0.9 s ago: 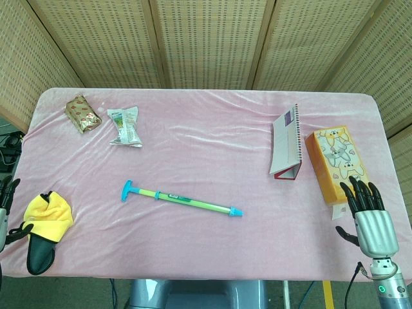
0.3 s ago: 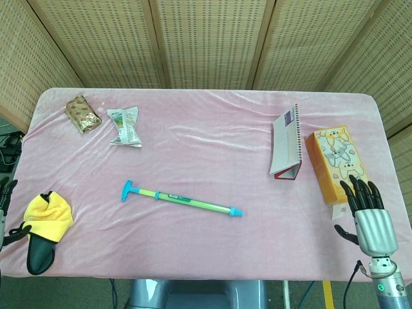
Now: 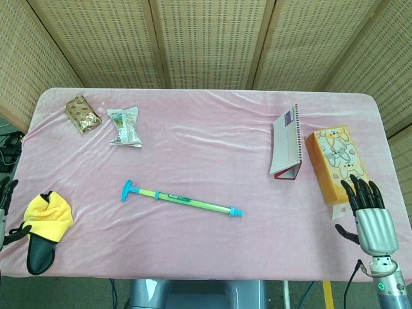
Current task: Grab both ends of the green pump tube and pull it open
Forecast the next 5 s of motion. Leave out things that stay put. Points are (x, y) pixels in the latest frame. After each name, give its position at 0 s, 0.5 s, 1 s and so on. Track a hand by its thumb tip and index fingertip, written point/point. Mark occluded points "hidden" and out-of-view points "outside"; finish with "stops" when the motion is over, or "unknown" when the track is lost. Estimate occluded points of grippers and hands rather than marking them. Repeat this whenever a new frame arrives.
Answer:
green pump tube with blue ends: (183, 201) (183, 201) (183, 201) (183, 201) (183, 201) (183, 201) (182, 202) (175, 202) (167, 194) (163, 181) (168, 178)
left robot hand: (31, 226)/(17, 180) (48, 208)/(44, 183) (74, 193)/(76, 177) (103, 188)/(108, 175) (122, 192)/(126, 179) (132, 195)/(137, 182) (135, 196)/(139, 186) (130, 193)/(133, 185) (119, 187)/(122, 179) (112, 176)/(114, 169) (116, 175)/(118, 168)
right robot hand: (336, 225)/(342, 181) (336, 227)/(343, 181) (338, 226)/(345, 181) (342, 224)/(352, 178) (346, 222)/(358, 176) (346, 221)/(359, 176) (347, 221)/(360, 175) (346, 221)/(359, 175) (343, 222)/(354, 178) (333, 221)/(338, 188) (298, 215)/(299, 187)

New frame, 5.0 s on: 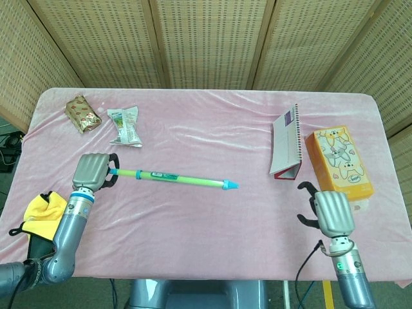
green pump tube with blue ends: (168, 178) (171, 180) (180, 181) (190, 182) (195, 182) (196, 182) (198, 183) (197, 181) (194, 179) (194, 187) (194, 195)
left robot hand: (116, 175)/(118, 168) (119, 176)/(121, 169) (129, 177)/(131, 171) (138, 177)/(140, 170) (142, 178)/(144, 171) (141, 179)/(142, 172) (134, 181)/(135, 173) (114, 180)/(115, 172) (97, 179)/(99, 172) (99, 185)/(100, 176) (96, 194)/(97, 162)
right robot hand: (298, 215)/(299, 187) (255, 205)/(254, 180) (247, 201)/(248, 182) (244, 201)/(245, 183) (245, 200)/(247, 182) (252, 195)/(254, 182) (264, 193)/(266, 181) (282, 191)/(285, 180) (292, 191)/(295, 179) (294, 196)/(297, 176) (299, 203)/(305, 168)

